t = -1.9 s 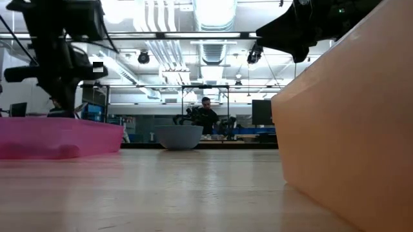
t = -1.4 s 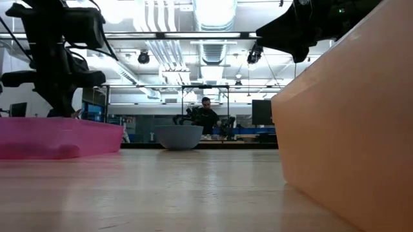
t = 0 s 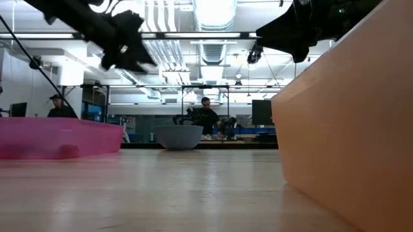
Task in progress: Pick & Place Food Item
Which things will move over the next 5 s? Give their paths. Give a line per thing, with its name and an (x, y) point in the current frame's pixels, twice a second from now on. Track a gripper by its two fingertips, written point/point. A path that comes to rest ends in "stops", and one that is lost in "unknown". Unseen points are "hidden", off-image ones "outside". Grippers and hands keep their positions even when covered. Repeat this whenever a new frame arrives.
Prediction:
robot's left gripper: (146, 74)/(155, 68) (167, 45)/(164, 38) (166, 49)/(163, 42) (164, 55)/(161, 48) (163, 58)/(159, 52) (163, 58)/(159, 52) (162, 59)/(158, 53) (161, 61)/(157, 55) (161, 62)/(157, 56) (159, 64)/(155, 59) (159, 66)/(154, 61)
robot's right gripper: (255, 35)/(256, 43) (255, 35)/(256, 43) (255, 35)/(256, 43) (255, 35)/(256, 43) (255, 35)/(256, 43) (254, 30)/(255, 39) (277, 47)/(276, 52) (279, 68)/(273, 75) (277, 97)/(269, 103) (292, 121)/(283, 129) (297, 145)/(289, 154)

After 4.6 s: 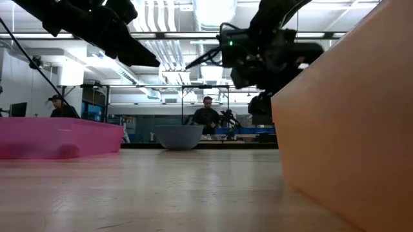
green-handled spoon: hidden hidden hidden hidden hidden hidden (250, 98) (212, 95) (188, 86) (173, 73) (161, 60)
robot's right gripper: (291, 124)/(282, 132) (298, 146)/(290, 154) (301, 145)/(292, 155) (303, 154)/(296, 161) (299, 157)/(299, 157) (281, 123)/(281, 123) (231, 63)/(231, 63) (201, 45)/(201, 45) (190, 44)/(190, 44) (187, 35)/(187, 35) (186, 23)/(186, 23)

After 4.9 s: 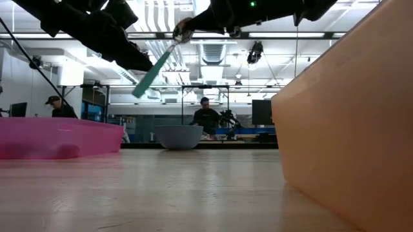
green-handled spoon: (161, 62) (160, 55) (159, 48) (160, 48) (161, 49) (160, 50) (160, 51) (127, 69) (85, 92) (63, 113) (59, 125)
robot's left gripper: (156, 70)/(151, 66) (156, 70)/(151, 65) (158, 67)/(153, 62) (158, 64)/(155, 61) (156, 62)/(156, 62) (156, 63)/(155, 63) (155, 65)/(154, 64) (140, 81)/(140, 81) (82, 95)/(83, 95) (57, 116)/(59, 116) (46, 125)/(48, 125)
robot's right gripper: (187, 28)/(187, 28) (186, 19)/(186, 19) (185, 17)/(185, 17) (185, 17)/(185, 17) (185, 17)/(185, 17) (184, 15)/(184, 16) (178, 3)/(184, 9) (176, 0)/(185, 11) (179, 9)/(189, 18) stops

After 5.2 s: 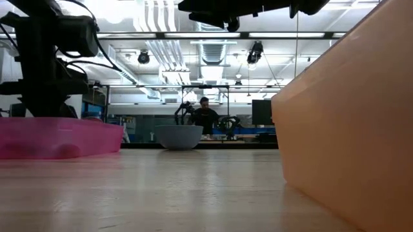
robot's left gripper: (50, 128)/(52, 129) (50, 131)/(52, 131) (50, 131)/(52, 131) (49, 131)/(51, 132) (47, 131)/(58, 132) (72, 111)/(84, 109) (138, 71)/(143, 68) (151, 57)/(151, 55) (115, 29)/(115, 29) (96, 29)/(96, 29) (98, 52)/(98, 52)

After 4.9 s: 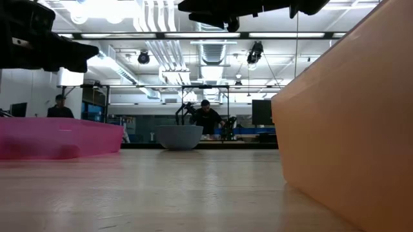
robot's right gripper: (178, 9)/(188, 18) (178, 9)/(188, 18) (178, 5)/(188, 21) outside outside/(300, 2) (345, 9)/(323, 30) (352, 27)/(329, 46) (351, 29)/(329, 50) stops

